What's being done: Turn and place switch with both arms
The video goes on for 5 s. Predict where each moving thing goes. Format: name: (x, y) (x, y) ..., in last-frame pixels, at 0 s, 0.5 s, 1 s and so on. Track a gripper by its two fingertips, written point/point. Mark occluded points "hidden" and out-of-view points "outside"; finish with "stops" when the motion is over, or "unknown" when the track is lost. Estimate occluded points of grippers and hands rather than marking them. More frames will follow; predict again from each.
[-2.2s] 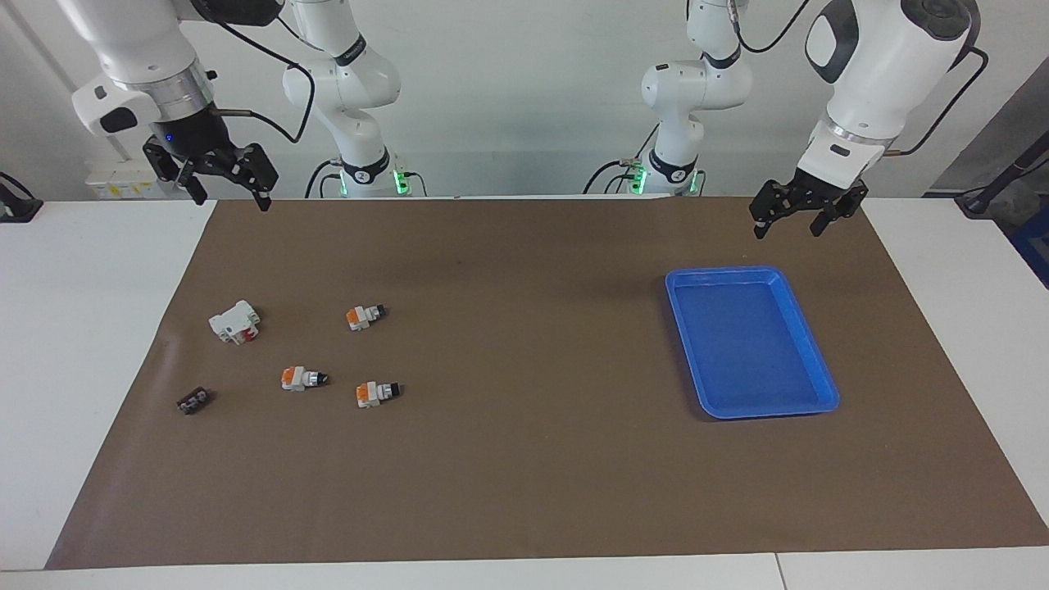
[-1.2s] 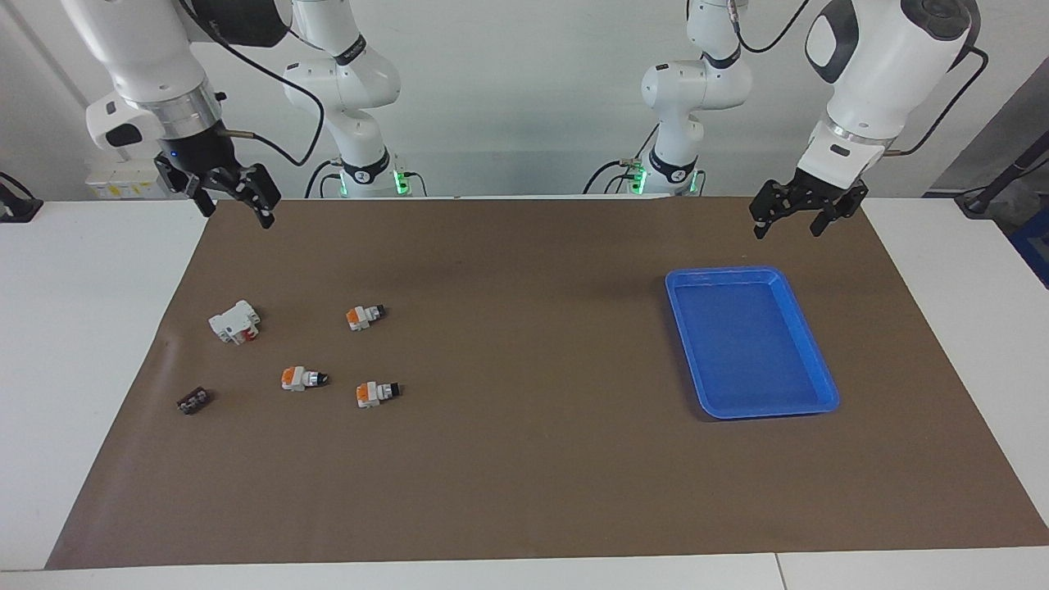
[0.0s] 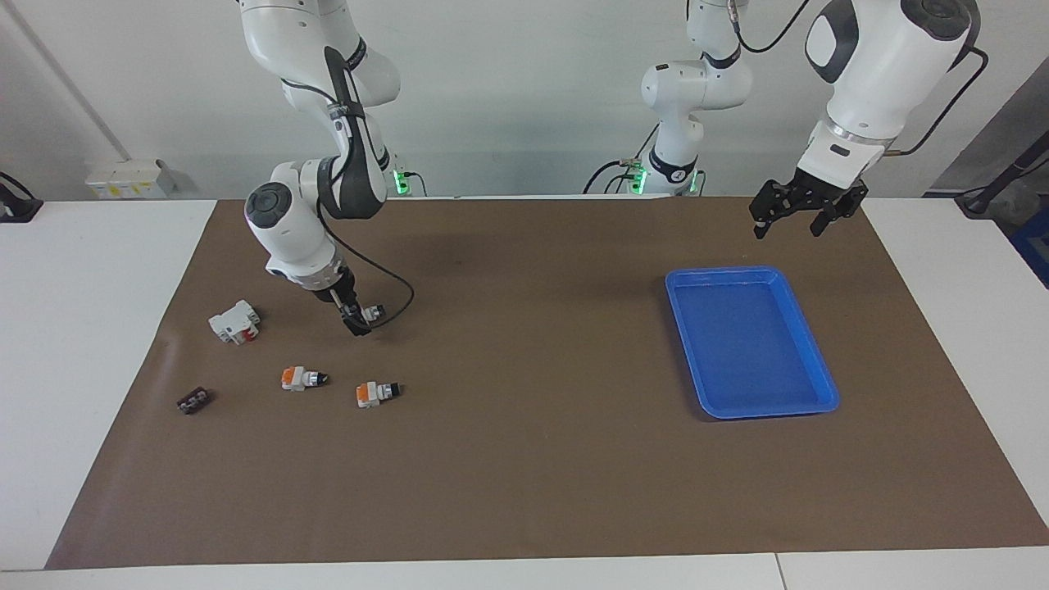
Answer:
white and orange switch with black knob: (364, 316) (366, 316) (373, 311) (410, 293) (488, 265) (551, 247) stops
robot's left gripper: (761, 235)/(813, 233) (761, 235)/(813, 233) (759, 235)/(812, 233) (742, 231)/(793, 231) (674, 216)/(709, 216) (606, 219)/(624, 214) (582, 226)/(598, 222) (576, 228)/(588, 226) (565, 237)/(576, 236) stops
robot's right gripper: (353, 299)/(367, 332) (353, 301)/(365, 331) (366, 311)/(371, 325) (411, 292)/(413, 307) (495, 258)/(496, 275) (556, 243)/(557, 260) stops

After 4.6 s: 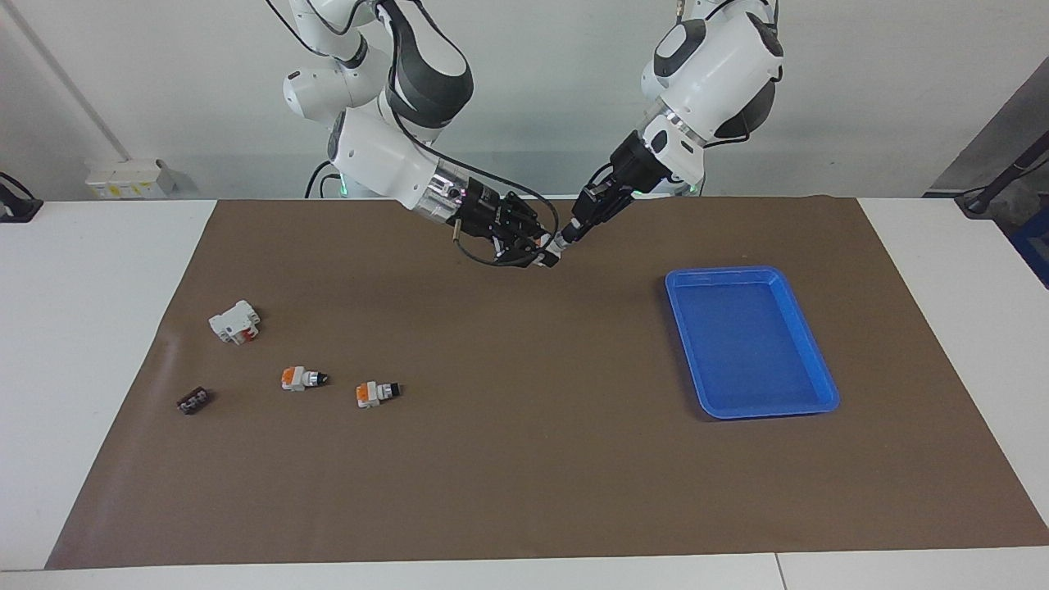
white and orange switch with black knob: (556, 247) (556, 247) (556, 246) (556, 246) (556, 246) (557, 247) (565, 249) (572, 251) (607, 270) (639, 281) (659, 274)
robot's left gripper: (567, 238)/(573, 237) (569, 237)/(571, 237) (570, 235)/(573, 235) (571, 236)/(572, 234) (573, 237)/(571, 233) (576, 238)/(573, 233) (583, 238)/(579, 234) (593, 240)/(589, 236) (650, 268)/(645, 265) (651, 268)/(647, 264) (678, 265)/(676, 261)
robot's right gripper: (555, 245)/(555, 262) (555, 245)/(555, 262) (556, 242)/(557, 259) (556, 242)/(556, 259) (556, 243)/(556, 260) (558, 244)/(559, 261) (564, 245)/(565, 262) (574, 247)/(575, 264) (537, 235)/(538, 266) (421, 267)/(441, 287) (282, 255)/(325, 267)

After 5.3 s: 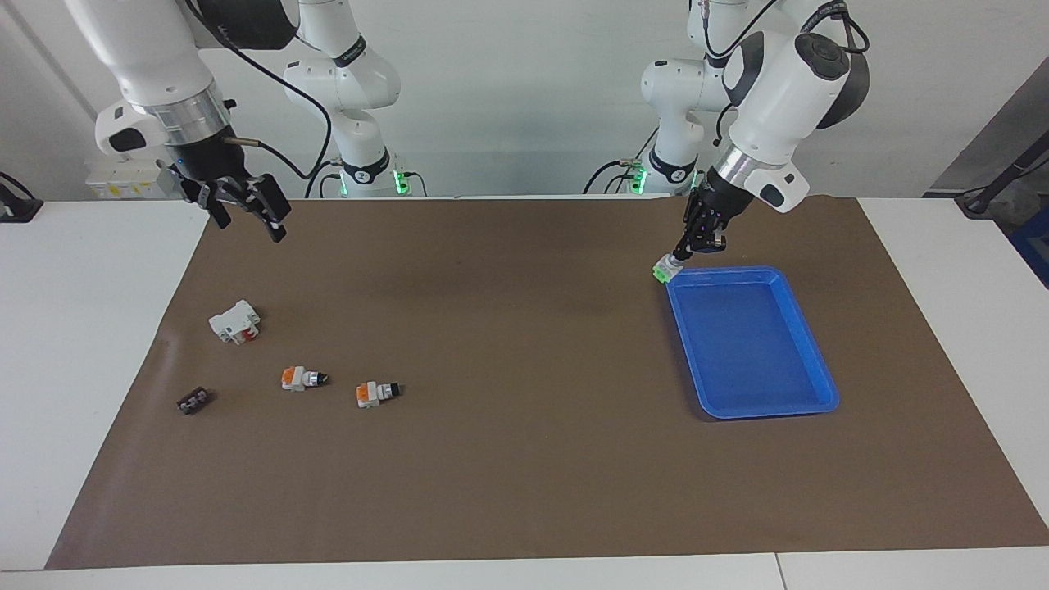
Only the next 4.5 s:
white and orange switch with black knob: (669, 267) (699, 255) (730, 258) (755, 270) (769, 287) (761, 293) (748, 296) stops
robot's left gripper: (684, 257)/(684, 253) (710, 247)/(713, 244) (744, 249)/(748, 248) (764, 262)/(769, 261) (780, 281)/(784, 281) (777, 284)/(785, 286) (775, 272)/(798, 279) (784, 222)/(817, 229) (802, 180)/(861, 189) (789, 182)/(846, 190)
robot's right gripper: (226, 225)/(278, 237) (207, 207)/(263, 215) stops

